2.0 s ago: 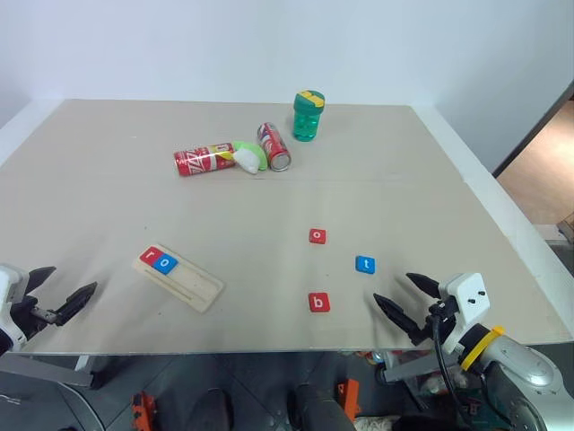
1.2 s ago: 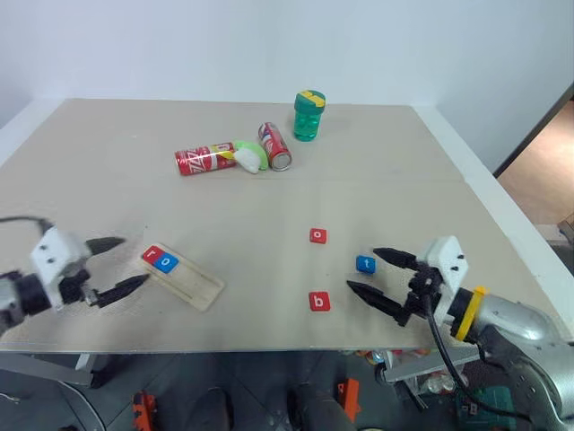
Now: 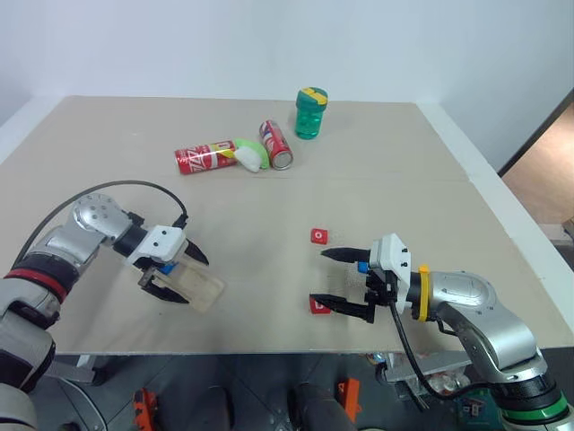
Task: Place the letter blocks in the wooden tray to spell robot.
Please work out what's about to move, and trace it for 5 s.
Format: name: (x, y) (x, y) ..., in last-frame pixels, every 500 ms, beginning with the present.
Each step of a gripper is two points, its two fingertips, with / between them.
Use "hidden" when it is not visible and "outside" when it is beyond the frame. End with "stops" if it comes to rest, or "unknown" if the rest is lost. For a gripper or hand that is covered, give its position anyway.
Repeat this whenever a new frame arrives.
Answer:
wooden tray: (178, 277) (176, 275) (175, 275) (176, 275) (174, 278) (170, 281) stops
blue letter o block: (165, 265) (163, 264) (162, 263) (164, 263) (161, 268) (156, 274) stops
left gripper: (209, 264)/(189, 303) (213, 265)/(194, 302) (211, 273)/(189, 312) (212, 271)/(191, 309) (213, 265)/(194, 301) (215, 252)/(200, 288) (215, 245)/(202, 281) (208, 268)/(193, 307) (206, 271)/(192, 309) (204, 270)/(191, 307) (203, 267)/(191, 304)
right gripper: (320, 253)/(309, 295) (323, 262)/(313, 304) (323, 262)/(313, 304) (315, 255)/(304, 301) (312, 255)/(302, 301) (311, 256)/(301, 304) (311, 261)/(301, 309) (309, 269)/(301, 318) stops

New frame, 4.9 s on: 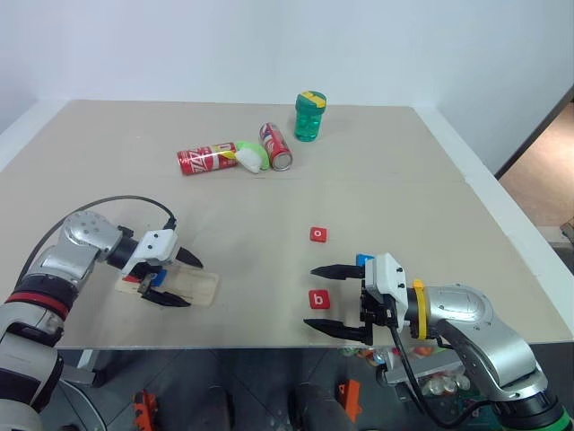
wooden tray: (168, 283) (166, 281) (215, 268) (268, 264) (272, 265) (271, 265) (270, 265) (266, 266) stops
red letter r block: (135, 274) (132, 275) (182, 264) (234, 262) (238, 261) (237, 261) (237, 262) (232, 263) stops
blue letter o block: (155, 277) (153, 276) (199, 265) (252, 261) (256, 261) (255, 260) (255, 261) (251, 262) stops
red letter b block: (319, 299) (317, 299) (325, 300) (326, 300) (326, 301) (323, 300) (323, 298) (318, 293) (287, 259) (270, 260) (267, 261)
left gripper: (203, 267)/(191, 304) (202, 268)/(192, 302) (246, 254)/(243, 286) (292, 248)/(297, 279) (294, 247)/(298, 281) (265, 236)/(272, 278) (246, 289)/(258, 338) (240, 286)/(258, 329) (224, 265)/(252, 296) (223, 262)/(255, 289) (224, 262)/(257, 289)
right gripper: (310, 272)/(303, 321) (310, 272)/(303, 321) (312, 262)/(304, 310) (314, 262)/(305, 309) (316, 265)/(308, 311) (323, 270)/(317, 313) (324, 277)/(319, 315) (318, 283)/(313, 303) (286, 251)/(284, 269) (269, 250)/(269, 269) (265, 251)/(265, 270)

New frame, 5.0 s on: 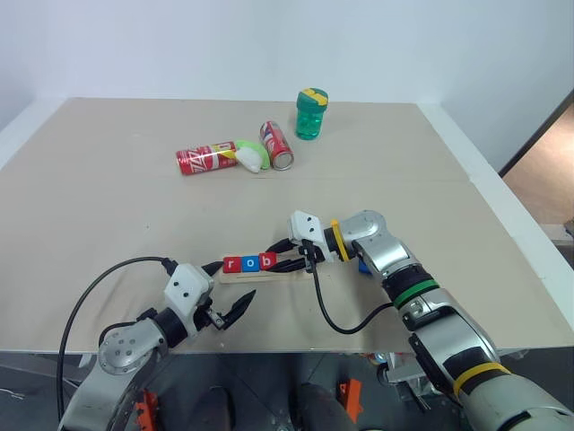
red letter r block: (231, 265) (231, 265) (232, 265) (229, 266) (228, 266) (228, 266) (227, 267) (227, 268) (229, 271) (232, 275) (231, 278)
red letter o block: hidden hidden hidden (316, 235) (312, 235) (301, 236) (289, 249) (279, 259) stops
left gripper: (224, 262)/(257, 289) (230, 258)/(261, 286) (237, 260)/(265, 295) (245, 261)/(270, 300) (243, 264)/(268, 300) stops
right gripper: (265, 251)/(265, 270) (265, 251)/(266, 274) (302, 227)/(296, 253) (323, 219)/(312, 246) (312, 223)/(304, 243) (297, 227)/(291, 244) (283, 240)/(281, 258) (273, 251)/(272, 268) (278, 242)/(276, 261) (284, 233)/(281, 254) (289, 242)/(287, 252)

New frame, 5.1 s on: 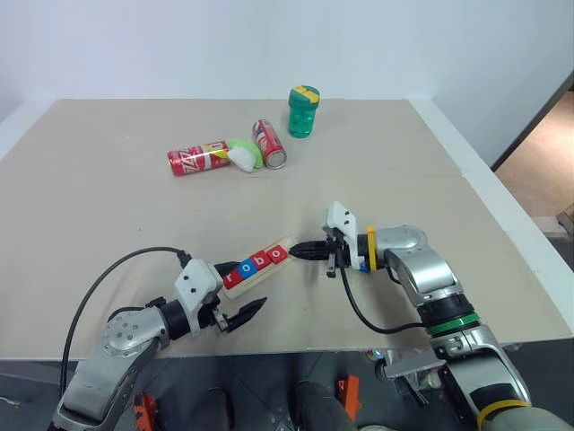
right gripper: (290, 249)/(289, 253) (275, 253)/(274, 258) (280, 249)/(280, 253) (279, 259)/(278, 263) (274, 257)/(273, 261) (283, 248)/(282, 252) (283, 236)/(283, 240) (275, 241)/(275, 244) (282, 239)/(282, 242) (286, 252)/(286, 256) (286, 242)/(286, 245)

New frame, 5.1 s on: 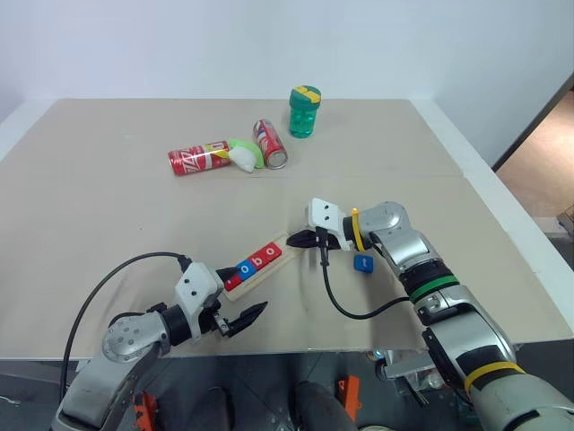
red letter r block: (231, 281) (231, 281) (230, 280) (229, 280) (228, 279) (227, 275) (225, 266) (225, 260) stops
red letter o block: (271, 251) (271, 251) (271, 251) (271, 251) (271, 252) (272, 253) (274, 257) (276, 261) stops
left gripper: (240, 268)/(268, 302) (240, 269)/(268, 302) (240, 270)/(267, 302) (239, 266)/(268, 295) (235, 258)/(266, 281) (234, 257)/(264, 280) (234, 255)/(265, 279) (241, 255)/(269, 283) (251, 256)/(276, 290) (254, 252)/(278, 287) (255, 249)/(280, 284)
right gripper: (286, 240)/(286, 243) (283, 244)/(283, 247) (279, 244)/(280, 247) (270, 226)/(271, 229) (266, 223)/(267, 226) (268, 233)/(270, 237) (276, 239)/(278, 243) (297, 226)/(296, 233) (328, 208)/(320, 221) (351, 236)/(335, 243) (362, 257)/(342, 260)

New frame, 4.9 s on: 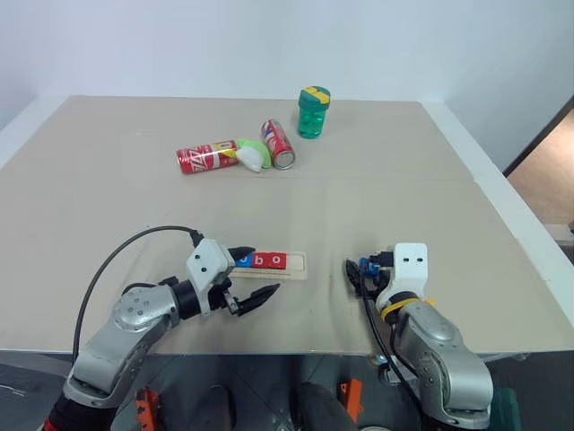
blue letter t block: (369, 267) (332, 261) (325, 260) (324, 260) (324, 261) (328, 261) (326, 268) (324, 268) (315, 262) (302, 262) (296, 261)
left gripper: (256, 249)/(280, 284) (253, 252)/(278, 287) (252, 253)/(277, 288) (252, 253)/(278, 289) (258, 253)/(282, 290) (254, 255)/(279, 291) (255, 254)/(279, 289) (254, 258)/(279, 293) (249, 256)/(275, 288) (245, 255)/(273, 284) (244, 254)/(273, 284)
right gripper: (369, 258)/(347, 260) (336, 255)/(319, 260) (330, 251)/(315, 257) (329, 244)/(311, 257) (316, 233)/(314, 266) (322, 247)/(325, 282) (324, 258)/(325, 286) (324, 260)/(322, 279) (315, 254)/(312, 272) (301, 253)/(299, 272) (295, 252)/(293, 271)

